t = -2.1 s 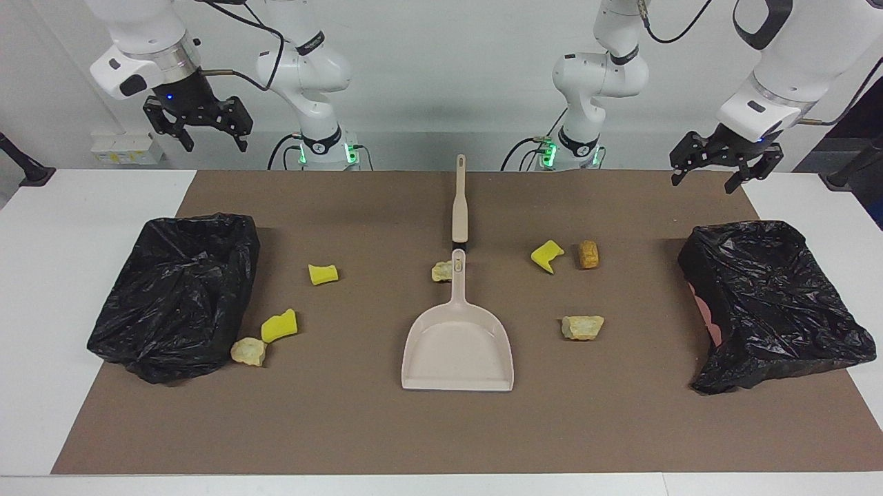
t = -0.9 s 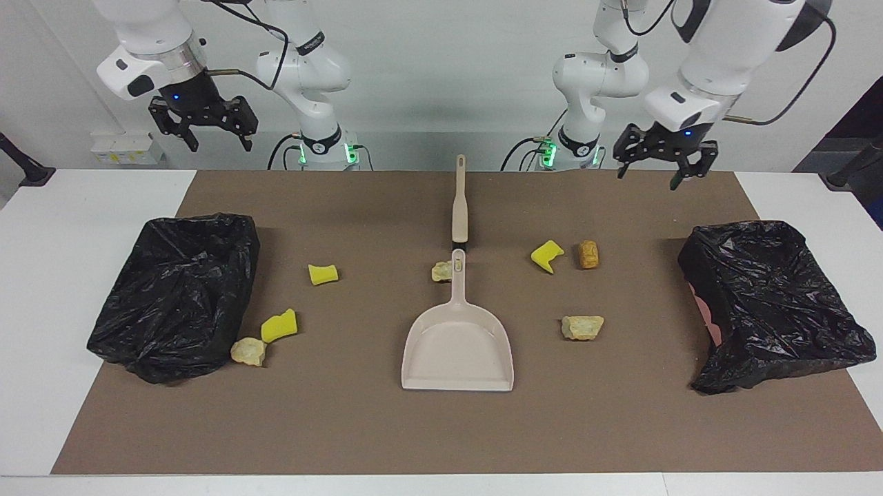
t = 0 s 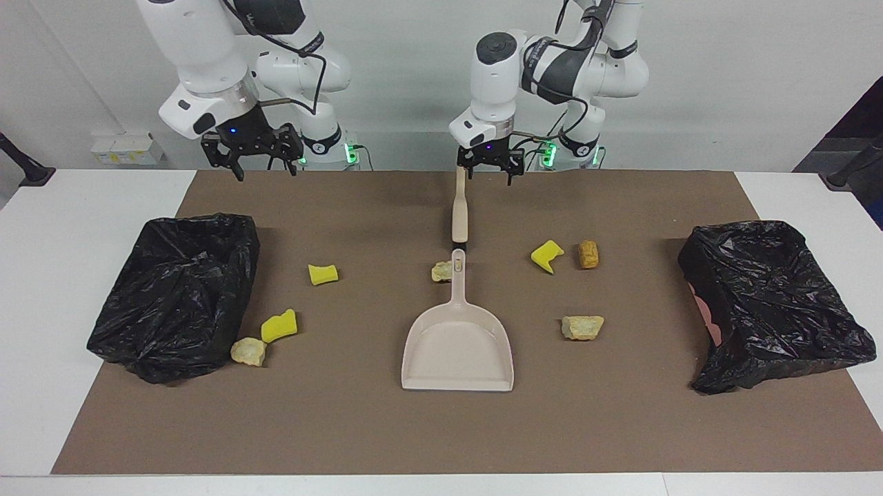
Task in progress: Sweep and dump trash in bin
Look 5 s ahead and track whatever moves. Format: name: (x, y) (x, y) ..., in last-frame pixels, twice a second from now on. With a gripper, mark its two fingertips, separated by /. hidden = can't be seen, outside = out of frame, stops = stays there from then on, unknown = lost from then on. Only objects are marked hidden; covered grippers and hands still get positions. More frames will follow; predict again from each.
beige dustpan: (458, 342) (458, 342) (458, 342) (458, 342) (458, 342) (468, 325) (482, 300) (497, 280) (498, 270) (481, 269) (484, 267)
beige hand brush: (459, 209) (459, 209) (460, 209) (469, 209) (510, 219) (570, 232) (621, 239) (636, 239) (629, 237) (621, 237) (589, 236)
yellow and green sponge piece: (548, 255) (548, 255) (548, 255) (548, 255) (548, 255) (548, 255) (548, 255) (548, 255) (537, 251) (515, 244) (510, 242)
robot's left gripper: (471, 178)/(506, 183) (448, 177)/(480, 181) (455, 183)/(475, 185) (464, 183)/(473, 184) (510, 184)/(520, 186) (575, 203)/(586, 203) (612, 208)/(622, 206) (616, 207)/(626, 205) (612, 206)/(621, 204) (604, 206)/(613, 204) (576, 205)/(585, 204)
robot's right gripper: (245, 178)/(294, 174) (315, 216)/(361, 213) (375, 241)/(417, 239) (433, 278)/(472, 277) (442, 285)/(474, 283) (447, 276)/(460, 276) (441, 245)/(454, 242) (429, 243)/(437, 234) (443, 252)/(446, 242) (423, 259)/(425, 248) (427, 256)/(429, 246)

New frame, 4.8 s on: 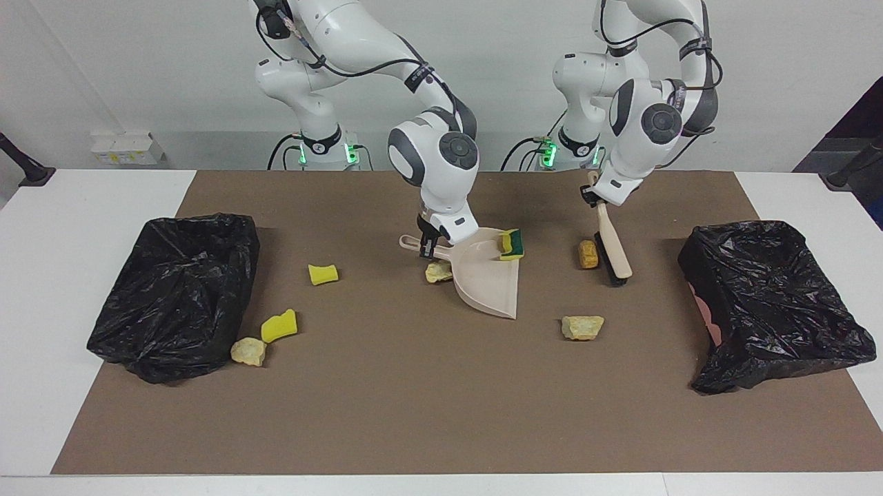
beige dustpan: (480, 269) (491, 264) (492, 264) (491, 264) (491, 265) (490, 266) (489, 268) (495, 276) (495, 281) (457, 278) (369, 264)
beige hand brush: (610, 236) (545, 236) (539, 245) (579, 278) (616, 317) (600, 299) (563, 269) (552, 262) (559, 246) (537, 219) (490, 193)
yellow and green sponge piece: (510, 244) (509, 237) (497, 237) (493, 237) (491, 238) (490, 238) (489, 240) (496, 248) (495, 253) (458, 246) (371, 231)
orange-brown bread nugget: (588, 254) (535, 258) (517, 260) (514, 261) (512, 263) (512, 263) (510, 265) (510, 269) (509, 272) (472, 267) (387, 253)
large pale bread chunk: (582, 327) (582, 327) (582, 327) (582, 327) (581, 325) (563, 306) (527, 283) (514, 289) (507, 293) (471, 290) (387, 279)
robot's left gripper: (593, 205)/(603, 204) (528, 208)/(537, 208) (511, 203)/(520, 202) (569, 234)/(580, 235) (631, 283)/(642, 287) (633, 276)/(642, 282) (578, 234)/(586, 241) (546, 226)/(555, 230) (554, 210)/(564, 212) (524, 180)/(534, 180) (480, 162)/(489, 162)
robot's right gripper: (423, 258)/(425, 248) (436, 254)/(437, 244) (436, 255)/(437, 244) (435, 256)/(436, 245) (434, 256)/(436, 246) (434, 256)/(435, 246) (431, 259)/(433, 248) (434, 268)/(436, 257) (435, 273)/(438, 263) (389, 269)/(392, 258) (295, 264)/(298, 251)

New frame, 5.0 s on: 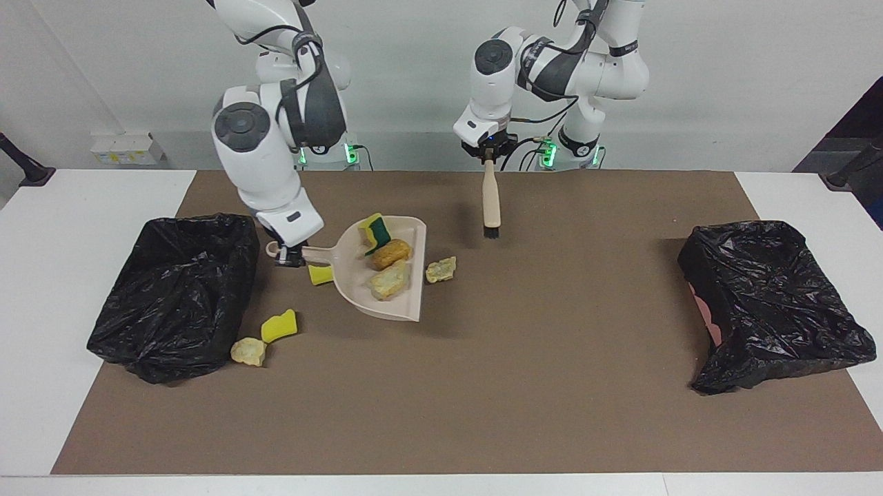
beige dustpan: (373, 265) (282, 249) (199, 241) (132, 263) (114, 263) (87, 257) (132, 256) (204, 262) (281, 280) (346, 305) (400, 322)
beige hand brush: (491, 193) (471, 185) (459, 181) stops
yellow and green sponge piece: (374, 231) (284, 217) (204, 211) (150, 233) (158, 248) (172, 267) hidden hidden (175, 271) stops
orange-brown bread nugget: (390, 254) (301, 239) (221, 233) (161, 257) (181, 277) (195, 286) hidden hidden (197, 287) stops
large pale bread chunk: (390, 280) (298, 265) (215, 259) (151, 281) (163, 300) stops
robot's left gripper: (482, 162)/(491, 162) (452, 157)/(460, 157) (450, 157)/(458, 156) (447, 159)/(456, 158) (442, 169)/(475, 171) (531, 209)/(571, 214) (608, 204)/(655, 210) (654, 168)/(705, 175) (659, 170)/(710, 178) stops
robot's right gripper: (299, 264)/(302, 251) (200, 260)/(204, 247) (98, 228)/(102, 214) (22, 231)/(32, 219) (26, 220)/(38, 208) outside/(3, 191) (22, 202)/(32, 189) (118, 231)/(128, 219) (210, 259)/(220, 248) (298, 266)/(310, 258) (382, 259)/(396, 257)

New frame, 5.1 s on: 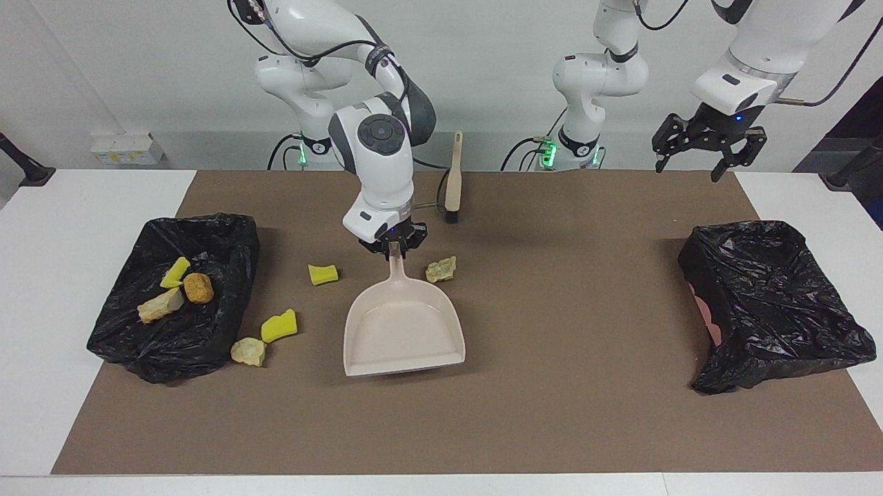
beige dustpan: (403, 322) (445, 336) stops
beige hand brush: (454, 180) hidden hidden (454, 180) (454, 180) (454, 180) (454, 180) (454, 180) (452, 181) (411, 194) (357, 218)
robot's left gripper: (663, 169)/(714, 177) (662, 168)/(714, 176) (662, 168)/(713, 176) (658, 167)/(709, 176) (598, 194)/(647, 204) (505, 236)/(550, 243) (485, 261)/(527, 267) (449, 257)/(488, 264) (434, 275)/(472, 279) (439, 285)/(458, 287) (444, 283)/(456, 285)
robot's right gripper: (388, 259)/(402, 257) (439, 273)/(451, 273) (430, 278)/(464, 278) (427, 224)/(466, 224) (443, 179)/(478, 181) (442, 153)/(475, 154) (439, 158)/(469, 160) (447, 154)/(469, 155) (452, 157)/(461, 158) (429, 163)/(438, 166) (366, 183)/(375, 186)

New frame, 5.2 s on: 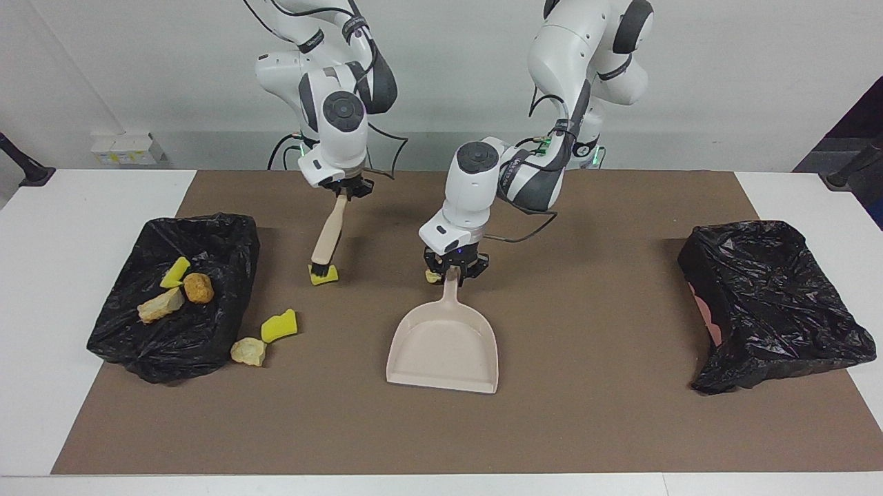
beige dustpan: (443, 342) (443, 342) (475, 327) (497, 287) (502, 268) (503, 259) (493, 257) stops
beige hand brush: (331, 230) (266, 270) (246, 300) (270, 310) (338, 297) (283, 301) (253, 327) (300, 319) (326, 303) (295, 314) (301, 322)
rounded croissant piece: (248, 351) (248, 351) (248, 351) (250, 349) (256, 347) (250, 350) (253, 348) (269, 343) (292, 341) (302, 339) (317, 335)
notched yellow sponge piece: (279, 325) (279, 325) (279, 325) (292, 322) (355, 293) stops
robot's left gripper: (443, 282)/(459, 284) (447, 283)/(460, 285) (496, 268)/(509, 274) (545, 241)/(554, 251) (554, 232)/(561, 243) (558, 230)/(564, 240) (539, 224)/(545, 234) stops
robot's right gripper: (339, 197)/(348, 199) (272, 235)/(282, 238) (252, 261)/(263, 263) (268, 272)/(279, 274) (327, 258)/(337, 257) (279, 256)/(290, 256) (248, 283)/(259, 285) (282, 281)/(293, 282) (329, 254)/(340, 254) (278, 269)/(289, 268) (274, 286)/(285, 284)

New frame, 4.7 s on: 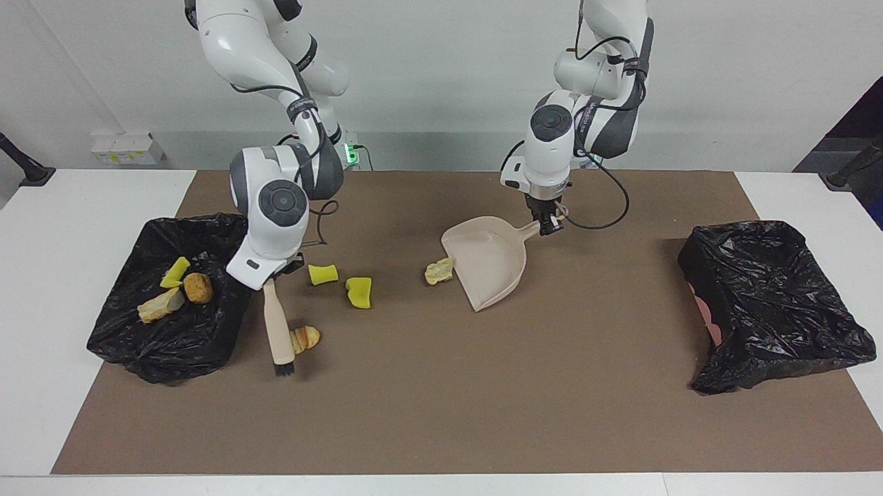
beige dustpan: (488, 256) (488, 256) (488, 256) (488, 256) (487, 257) (482, 258) (472, 257) (468, 256) (468, 256) (472, 256) (478, 254)
beige hand brush: (276, 324) (316, 320) (384, 292) (439, 265) (429, 253) (366, 250) (314, 248) (309, 249) (358, 250) (416, 241) (432, 234)
small pale bread chunk: (439, 271) (439, 271) (439, 271) (451, 251) (455, 241) (449, 241) (441, 240) (436, 238) (437, 238) (450, 237) (470, 234)
rounded croissant piece: (304, 339) (325, 333) (391, 305) (452, 278) (476, 269) (474, 269) (465, 267) (459, 266) (460, 266) (473, 265) (488, 264)
notched yellow sponge piece: (359, 291) (359, 291) (377, 278) (387, 270) (389, 269) (389, 269) (389, 269) (389, 269) (407, 263) (445, 254) (466, 249)
small yellow sponge piece: (323, 274) (323, 274) (323, 274) (323, 274) (323, 274) (323, 274) (323, 274) (330, 276) (375, 276) (438, 269) (461, 263)
robot's left gripper: (537, 225)/(544, 234) (537, 225)/(543, 234) (537, 225)/(543, 234) (537, 225)/(543, 234) (537, 225)/(543, 235) (533, 227)/(540, 237) (518, 227)/(523, 236) (517, 227)/(523, 236) (518, 228)/(523, 237) (520, 229)/(525, 238) (530, 236)/(533, 245)
robot's right gripper: (260, 280)/(272, 278) (293, 283)/(304, 280) (358, 260)/(368, 257) (416, 232)/(424, 228) (420, 223)/(429, 219) (362, 207)/(372, 207) (316, 211)/(325, 213) (306, 214)/(315, 216) (356, 217)/(365, 217) (416, 215)/(425, 213) (428, 209)/(437, 207)

